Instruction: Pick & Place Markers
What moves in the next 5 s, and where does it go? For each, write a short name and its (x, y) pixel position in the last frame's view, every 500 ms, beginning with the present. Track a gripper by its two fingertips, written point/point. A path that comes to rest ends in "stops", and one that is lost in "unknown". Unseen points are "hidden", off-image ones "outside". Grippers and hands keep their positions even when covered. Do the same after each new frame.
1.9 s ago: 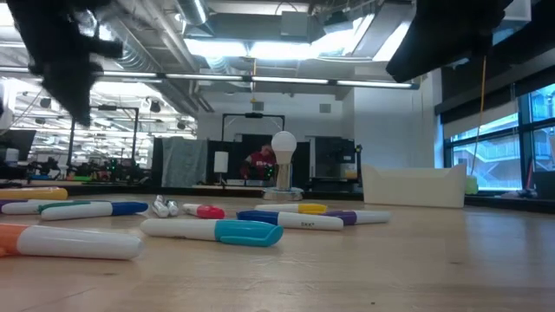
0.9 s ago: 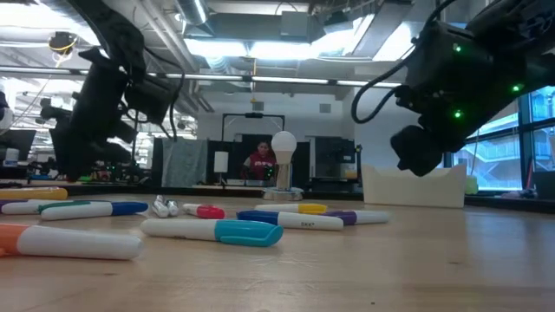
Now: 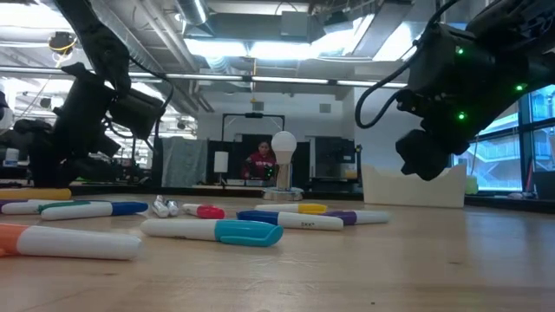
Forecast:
pink highlighter: hidden (68, 193) (93, 189) (150, 168) (232, 125) (290, 92) (312, 65) (316, 54) stops
robot's left gripper: (41, 195)/(51, 202) (65, 197)/(72, 201) (92, 200)/(99, 204) (152, 167)/(158, 168) (244, 119)/(249, 115) (299, 87)/(301, 81) (320, 43)/(321, 34) (322, 43)/(323, 34) (323, 39)/(324, 31) stops
robot's right gripper: (403, 171)/(411, 164) (401, 171)/(408, 165) (398, 173)/(406, 166) (390, 163)/(397, 157) (416, 118)/(425, 112) (372, 74)/(378, 84) (347, 60)/(353, 82) (314, 70)/(319, 95) (306, 73)/(311, 97) (307, 68)/(310, 93) (306, 65)/(308, 89)

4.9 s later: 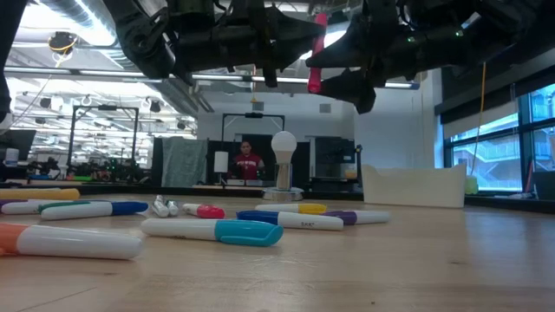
pink highlighter: (317, 53) (318, 47) (319, 46) (367, 72) (415, 101) (415, 116) (400, 127) (408, 137) (414, 172) hidden hidden
robot's left gripper: (324, 37)/(325, 29) (327, 33)/(328, 25) (329, 33)/(330, 23) (328, 65)/(329, 49) (328, 68)/(331, 52) (329, 65)/(331, 51) (310, 117)/(316, 108) (302, 126)/(309, 118) (309, 115)/(315, 107) (317, 99)/(323, 92) (297, 128)/(305, 128)
robot's right gripper: (306, 64)/(308, 89) (306, 66)/(310, 88) (303, 54)/(304, 61) (355, 83)/(358, 84) (430, 119)/(433, 116) (419, 139)/(422, 135) (403, 141)/(407, 137) (413, 146)/(417, 142) (422, 155)/(427, 147) (415, 157)/(425, 145) (362, 126)/(369, 119)

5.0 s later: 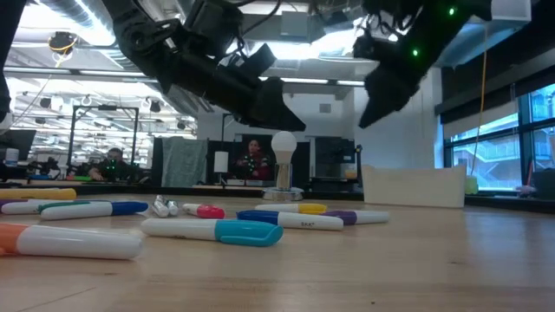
yellow highlighter: (36, 195) (36, 195) (36, 195) (36, 195) (38, 195) (41, 195) (128, 161) (215, 98) (272, 4) stops
robot's left gripper: (297, 128)/(305, 128) (275, 173)/(282, 177) (279, 181)/(280, 186) (201, 174)/(208, 176) (59, 183)/(68, 192) (35, 204)/(42, 212) (141, 180)/(143, 180) (248, 81)/(250, 76) (280, 5)/outside stops
robot's right gripper: (362, 126)/(369, 119) (332, 139)/(337, 137) (366, 127)/(366, 127) (364, 123)/(364, 123) (379, 136)/(379, 136) (386, 140)/(386, 140) (368, 123)/(369, 123) (300, 77)/(301, 79) (258, 10)/(264, 37) (254, 15)/(262, 40) (279, 10)/(290, 29)

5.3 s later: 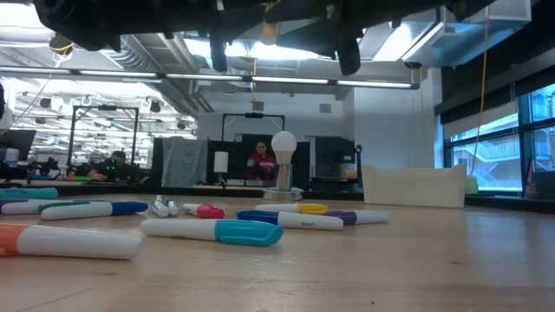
yellow highlighter: (271, 8) (271, 7) (273, 4) (274, 3) (323, 84) (369, 127) (395, 147) hidden hidden hidden hidden
robot's left gripper: (280, 4)/outside (278, 3)/outside outside outside (272, 104)/(279, 93) (264, 134)/(271, 123) (260, 133)/(267, 125) (225, 167)/(230, 162) (140, 154)/(142, 149) (77, 169)/(82, 171) (37, 192)/(42, 200)
robot's right gripper: (267, 19)/(276, 41) (263, 7)/(271, 31) outside/(266, 22) (262, 8)/(264, 17) (317, 102)/(321, 101) (383, 148)/(385, 145) (416, 161)/(418, 154) (412, 161)/(417, 149) (388, 154)/(396, 147) (397, 158)/(405, 155) (392, 150)/(401, 148)

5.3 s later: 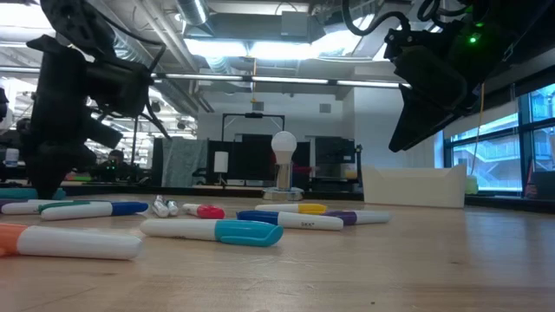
teal highlighter: (30, 194) (32, 194) (103, 169) (230, 112) (293, 59) (321, 78) (407, 139) hidden hidden hidden hidden
robot's left gripper: (36, 192)/(41, 201) (44, 200)/(48, 206) (101, 185)/(104, 188) (261, 70)/(264, 64) (301, 32)/(303, 24) (299, 53)/(303, 41) (277, 101)/(285, 93) (278, 99)/(286, 93) (255, 140)/(258, 138) (299, 181)/(299, 183) (297, 198)/(298, 201)
robot's right gripper: (392, 150)/(401, 148) (395, 152)/(404, 151) (391, 151)/(401, 150) (292, 61)/(300, 79) (274, 32)/(278, 63) (290, 86)/(292, 92) (403, 155)/(406, 154) (421, 162)/(429, 155) (386, 147)/(399, 147) (371, 111)/(378, 126) (372, 138)/(383, 144)

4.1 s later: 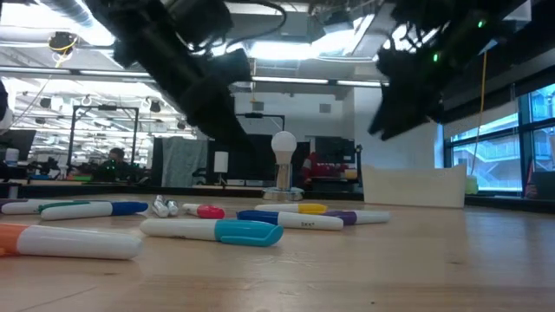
robot's left gripper: (254, 153)/(255, 153) (305, 182)/(305, 185) (295, 200)/(296, 203) (291, 217)/(291, 218) (295, 213)/(295, 213) (236, 139)/(236, 139) (152, 107)/(152, 107) (163, 158)/(152, 165) (174, 189)/(158, 195) (160, 207)/(152, 210) (174, 198)/(173, 199)
robot's right gripper: (372, 136)/(384, 140) (370, 109)/(379, 122) (370, 146)/(382, 152) (342, 123)/(352, 133) (346, 111)/(352, 122) (361, 101)/(366, 112) (363, 105)/(369, 116) (360, 105)/(365, 115) (365, 110)/(368, 120) stops

